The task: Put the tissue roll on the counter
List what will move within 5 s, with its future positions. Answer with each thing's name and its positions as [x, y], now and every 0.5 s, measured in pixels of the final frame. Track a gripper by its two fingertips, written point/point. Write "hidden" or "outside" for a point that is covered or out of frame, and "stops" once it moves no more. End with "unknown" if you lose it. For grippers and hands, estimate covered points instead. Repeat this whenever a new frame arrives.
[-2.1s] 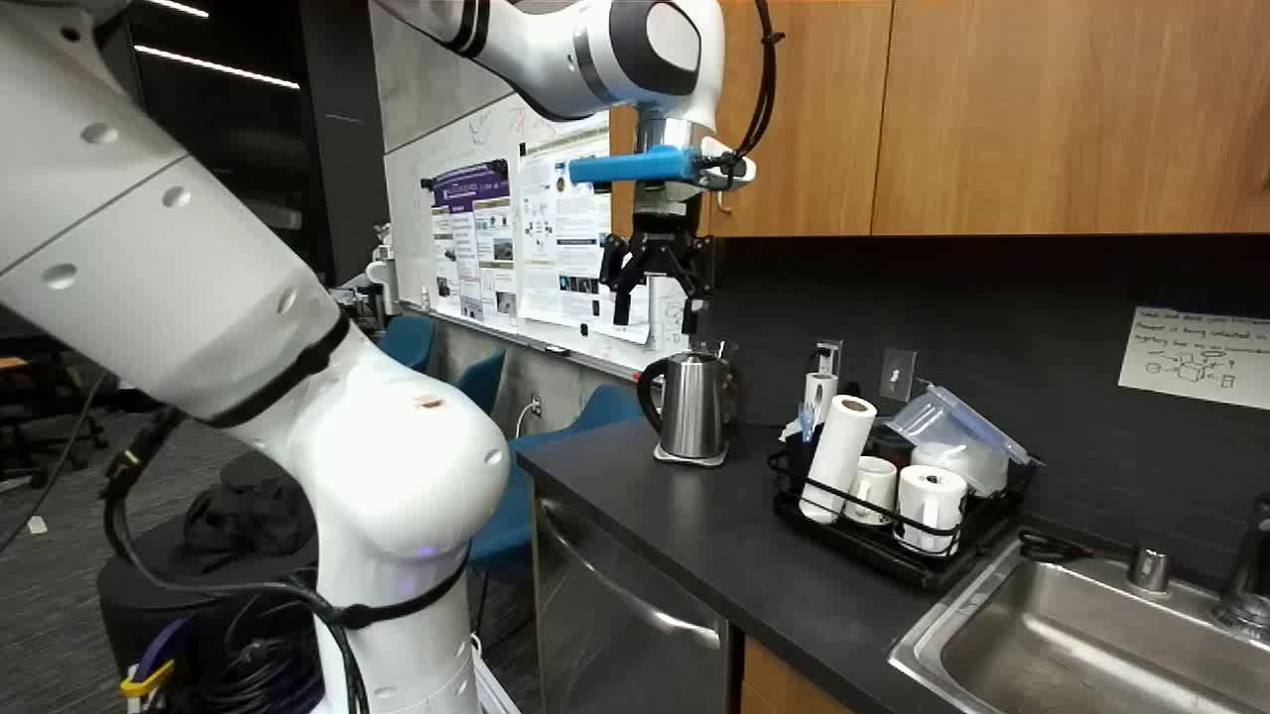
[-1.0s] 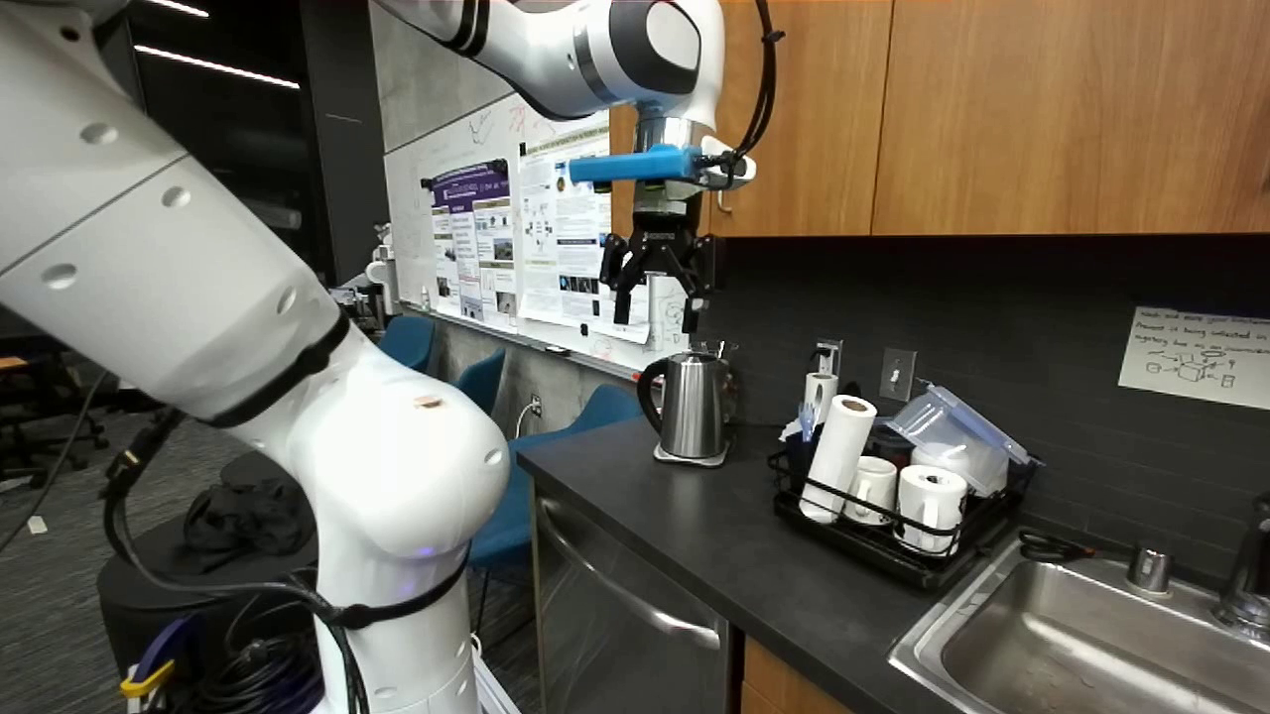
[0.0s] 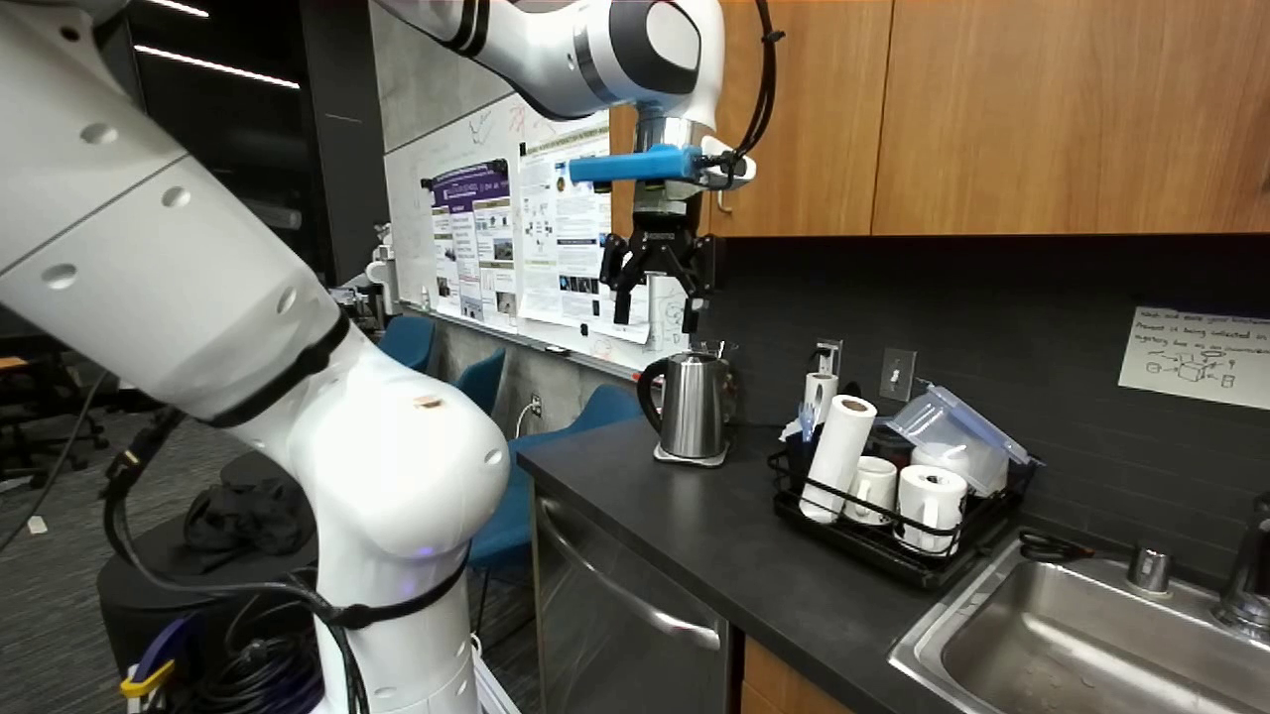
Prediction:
gripper: [687, 337]/[624, 329] [687, 337]/[624, 329] [697, 325]/[635, 319] [711, 306]/[650, 304] [748, 323]/[688, 323] [782, 333]/[722, 335] [810, 348]/[749, 352] [814, 373]/[755, 376] [838, 371]/[780, 382] [843, 378]/[786, 390] [844, 391]/[789, 403]

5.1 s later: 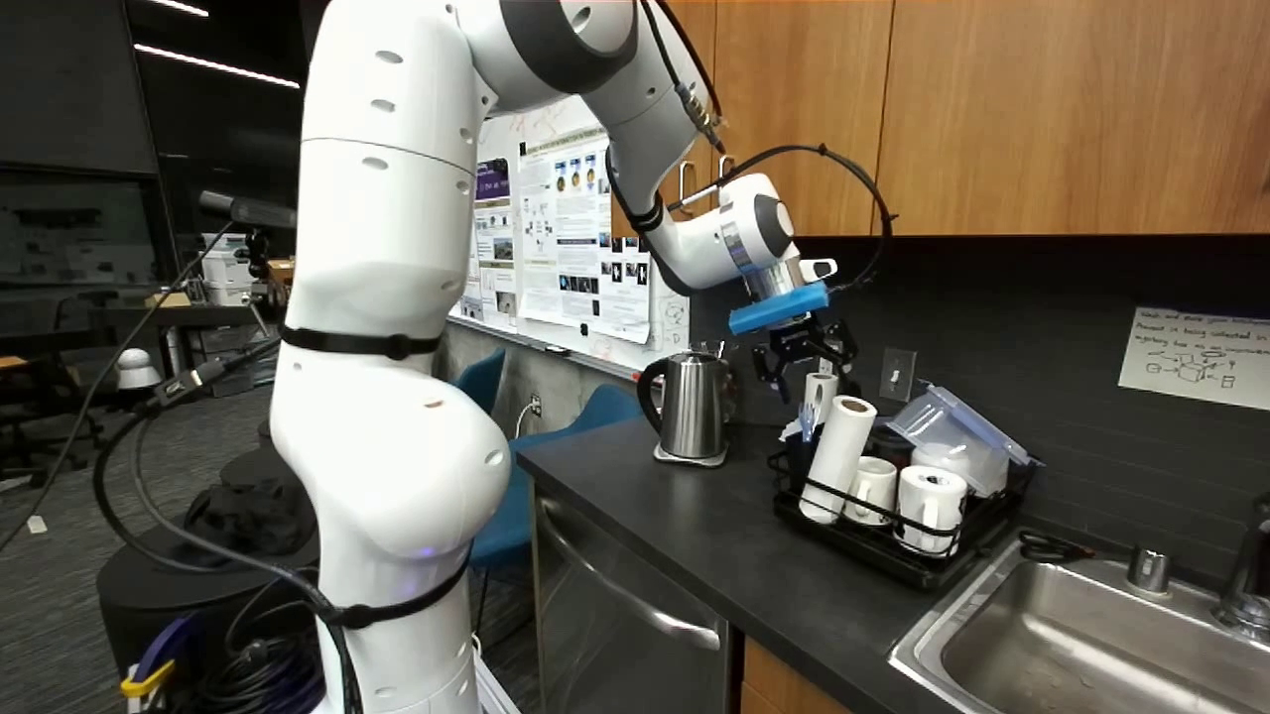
gripper: [846, 389]/[791, 403] [858, 382]/[804, 399] [837, 398]/[784, 408] [837, 400]/[783, 409] [833, 403]/[779, 412] [833, 403]/[779, 412] [833, 403]/[779, 413] [858, 391]/[803, 405] [866, 386]/[811, 400] [844, 412]/[790, 419] [861, 424]/[810, 431]

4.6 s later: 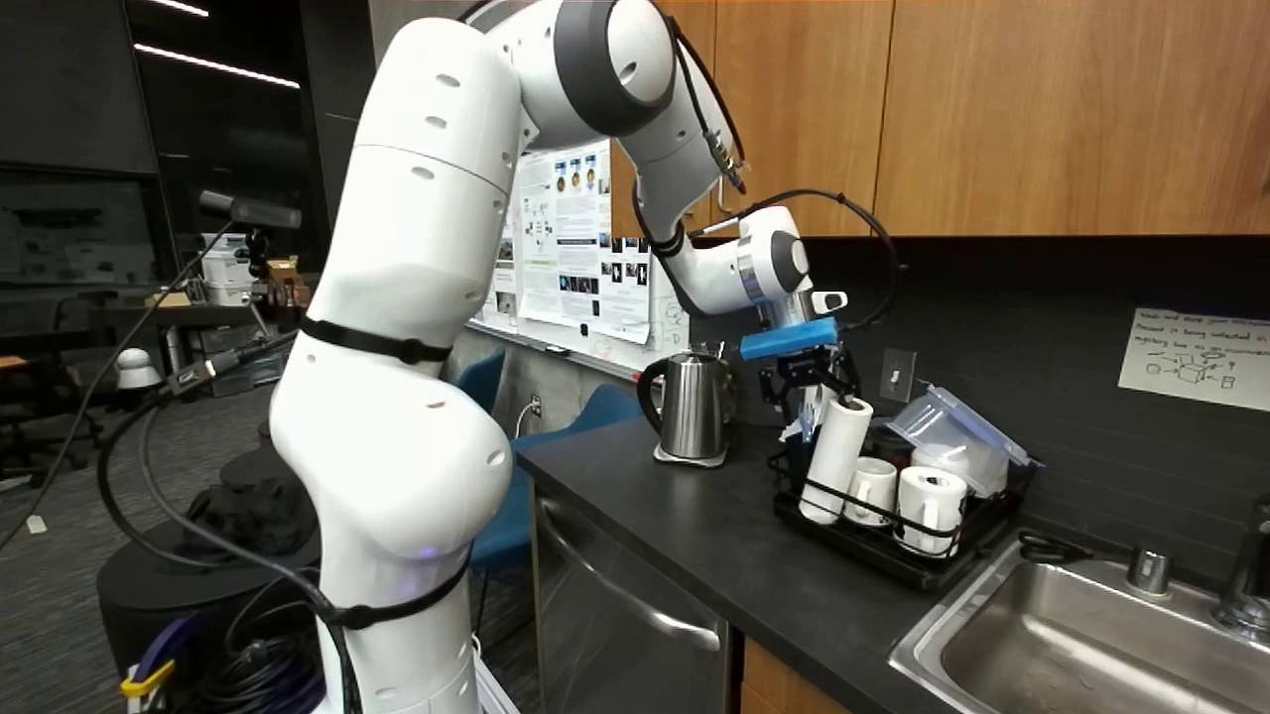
white paper towel roll: [835, 460] [842, 462] [847, 459] [860, 449] [871, 401] [838, 380] [805, 375] [772, 372] [751, 392] [733, 418] [729, 448]
gripper: [846, 417]/[793, 424] [861, 426]/[815, 432] [857, 421]/[833, 424] [855, 409]/[838, 412] [851, 369]/[838, 372] [817, 348]/[805, 352] [765, 346]/[754, 349] [750, 344]/[739, 348] [727, 337]/[715, 341] [699, 376]/[687, 378] [719, 416]/[707, 418]

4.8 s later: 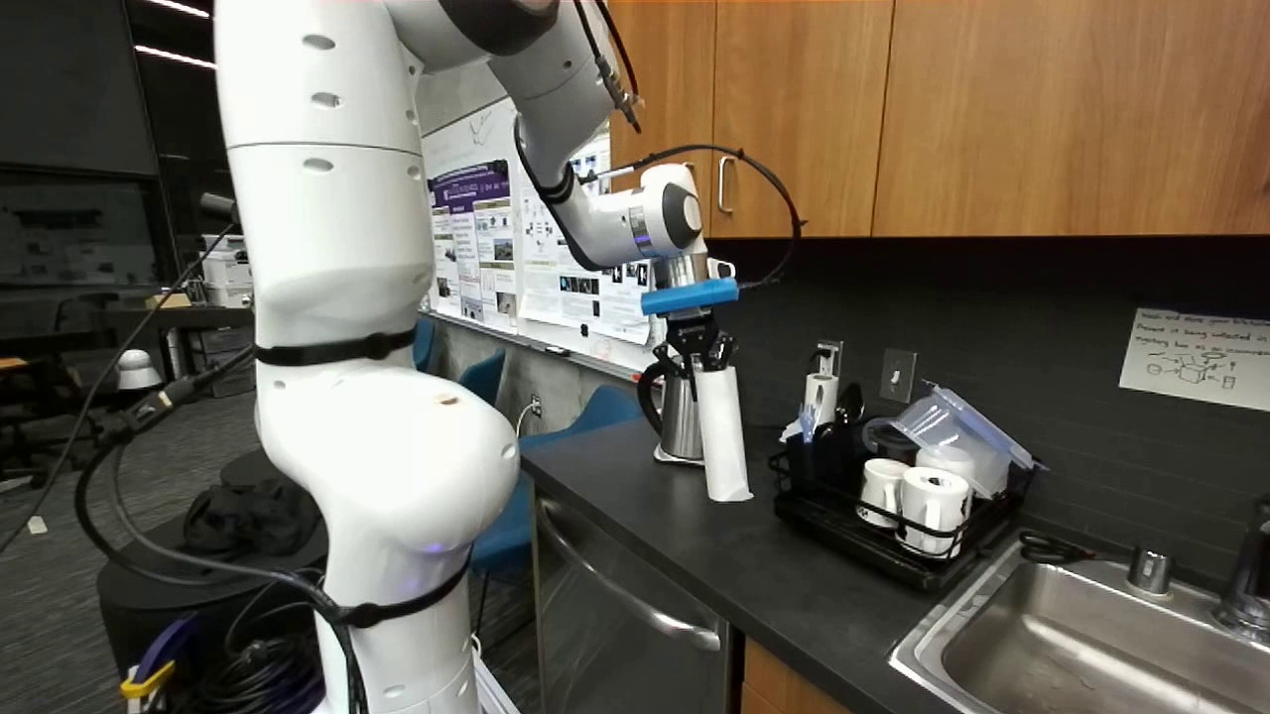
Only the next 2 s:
white paper towel roll: [722, 434] [738, 469] [750, 492] stops
gripper: [710, 399]/[698, 401] [729, 440]/[717, 441] [750, 450]/[732, 450] [775, 438]/[730, 438] [792, 407]/[738, 410]

